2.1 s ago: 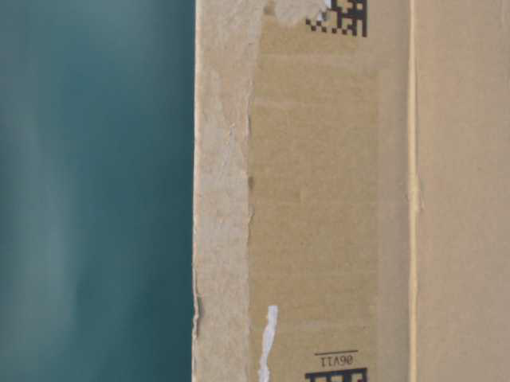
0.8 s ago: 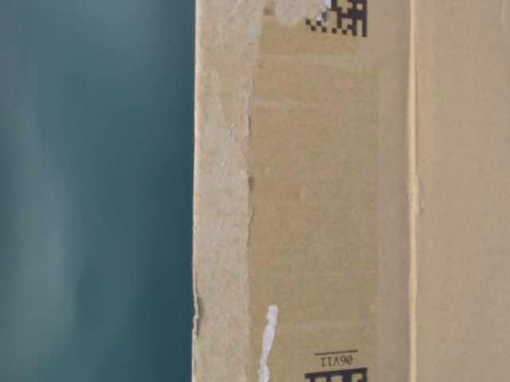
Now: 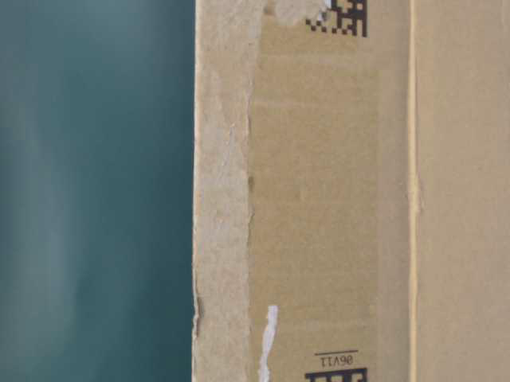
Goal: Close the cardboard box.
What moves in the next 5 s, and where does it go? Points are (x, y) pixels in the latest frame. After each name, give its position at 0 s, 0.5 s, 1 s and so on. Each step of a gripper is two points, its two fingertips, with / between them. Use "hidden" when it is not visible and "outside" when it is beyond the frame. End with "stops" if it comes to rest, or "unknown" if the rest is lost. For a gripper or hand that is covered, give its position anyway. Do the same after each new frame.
left gripper: outside outside outside outside (299, 253)/(304, 258) (315, 204)/(320, 209) (327, 176)/(331, 181) (331, 178)/(336, 182) (335, 179)/(340, 184) stops

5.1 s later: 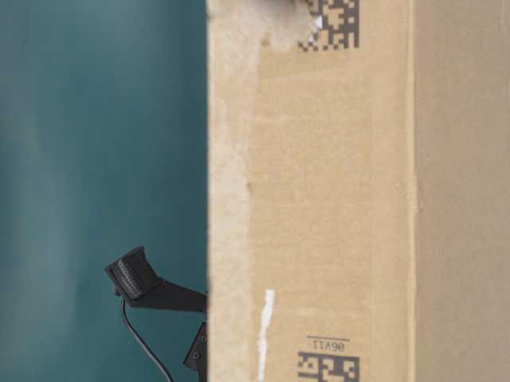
cardboard box: (359, 191) (383, 192) (394, 194) (389, 195) (384, 196) (382, 196) (380, 196) (376, 196) (388, 195) (408, 193) (414, 193)
left gripper: (337, 183)/(342, 188) (333, 178)/(339, 183) (326, 170)/(333, 174) (246, 190)/(253, 195) (165, 210)/(173, 216) (190, 209)/(197, 215) (215, 209)/(220, 214) (228, 210)/(233, 217) (267, 226)/(272, 233) (316, 246)/(323, 254) (321, 260)/(330, 268)
right gripper: (266, 0)/(279, 0) (307, 29)/(322, 24) (355, 38)/(368, 33) (355, 39)/(368, 33) (355, 39)/(367, 33) (355, 40)/(367, 34) (355, 41)/(367, 35) (355, 41)/(367, 36) (355, 42)/(367, 36) (352, 45)/(364, 40) (346, 50)/(358, 45)

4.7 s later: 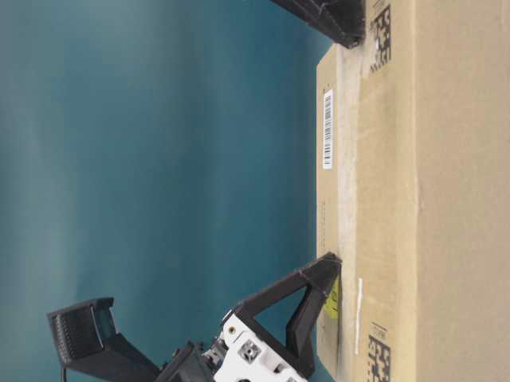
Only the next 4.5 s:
left gripper: (332, 253)/(340, 261) (313, 265)/(322, 272) (293, 276)/(304, 284) (273, 288)/(286, 295) (292, 348)/(307, 354) (338, 343)/(349, 349) stops
right gripper: (350, 48)/(362, 42) (344, 52)/(356, 47) (338, 57)/(350, 52) (332, 61)/(343, 56) (335, 63)/(346, 58) stops

